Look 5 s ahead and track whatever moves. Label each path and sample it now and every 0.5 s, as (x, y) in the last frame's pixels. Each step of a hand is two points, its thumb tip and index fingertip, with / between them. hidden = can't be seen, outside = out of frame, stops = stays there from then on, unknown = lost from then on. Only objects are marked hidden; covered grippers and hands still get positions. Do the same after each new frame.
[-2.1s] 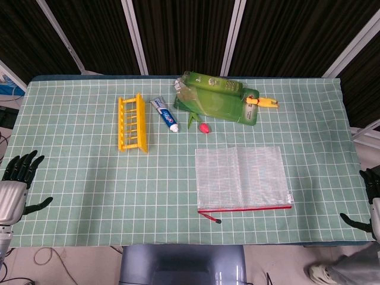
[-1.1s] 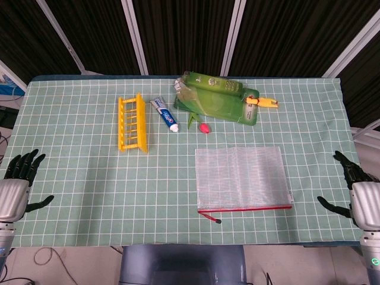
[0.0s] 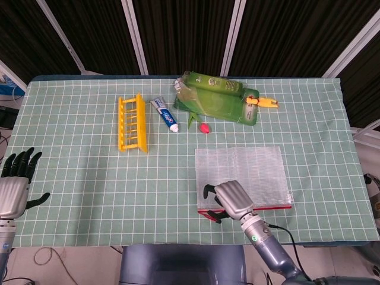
left robot hand: (49, 194)/(41, 153) (50, 194)/(42, 153) (50, 194)/(42, 153) (50, 194)/(42, 153) (50, 194)/(42, 153) (50, 194)/(42, 152) (50, 194)/(42, 152) (50, 194)/(42, 152) (50, 194)/(42, 153) (57, 189)/(50, 147) (89, 180)/(90, 143)
right robot hand: (208, 212)/(205, 197) (204, 218)/(203, 208) (208, 220)/(208, 211) (211, 222)/(211, 213) (214, 222)/(214, 214) (214, 220)/(215, 216) (215, 220)/(216, 216) (215, 220)/(216, 215) (215, 215)/(215, 211) (213, 200)/(213, 196) (209, 187)/(209, 183)

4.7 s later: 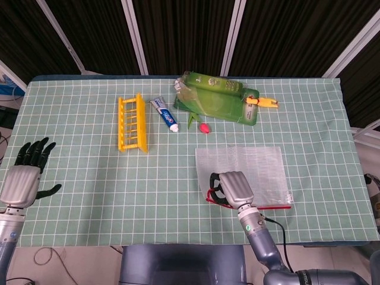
clear mesh pouch with red zipper: (242, 177) (240, 175) (237, 173) (234, 173) (234, 173) (234, 173) (234, 173) (235, 173) (235, 173) (234, 173) (231, 170)
left robot hand: (61, 185)/(55, 143) (107, 177)/(113, 144) (151, 172)/(165, 147) (174, 177)/(186, 160) (187, 178)/(195, 167) (195, 179)/(200, 172) (198, 178)/(202, 172) (200, 177)/(202, 173) (200, 176)/(202, 172) (201, 172)/(203, 168) (203, 164)/(205, 160)
right robot hand: (212, 192)/(212, 188) (207, 184)/(207, 179) (202, 177)/(202, 172) (201, 176)/(201, 172) (203, 177)/(203, 173) (205, 177)/(206, 173) (207, 176)/(207, 172) (210, 176)/(210, 172) (213, 177)/(213, 173) (221, 178)/(222, 174) (229, 180)/(229, 176)

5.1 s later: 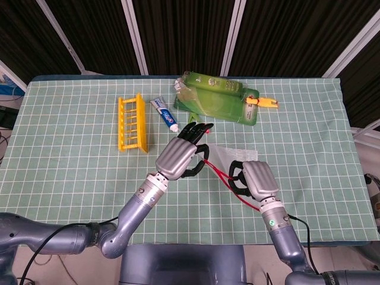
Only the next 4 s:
clear mesh pouch with red zipper: (231, 170) (224, 160) (219, 151) (214, 145) (210, 142) (214, 162) (214, 174) stops
left robot hand: (204, 162)/(205, 159) (199, 149)/(201, 146) (178, 137)/(180, 134) (162, 129)/(164, 125) (155, 126)/(157, 123) (155, 144)/(159, 119) (130, 157)/(135, 120) (76, 181)/(72, 140) (40, 198)/(30, 156)
right robot hand: (230, 180)/(230, 176) (240, 177)/(241, 173) (262, 169)/(263, 166) (278, 163)/(279, 160) (285, 161)/(287, 158) (284, 167)/(291, 150) (293, 175)/(308, 137) (327, 195)/(346, 151) (350, 208)/(371, 164)

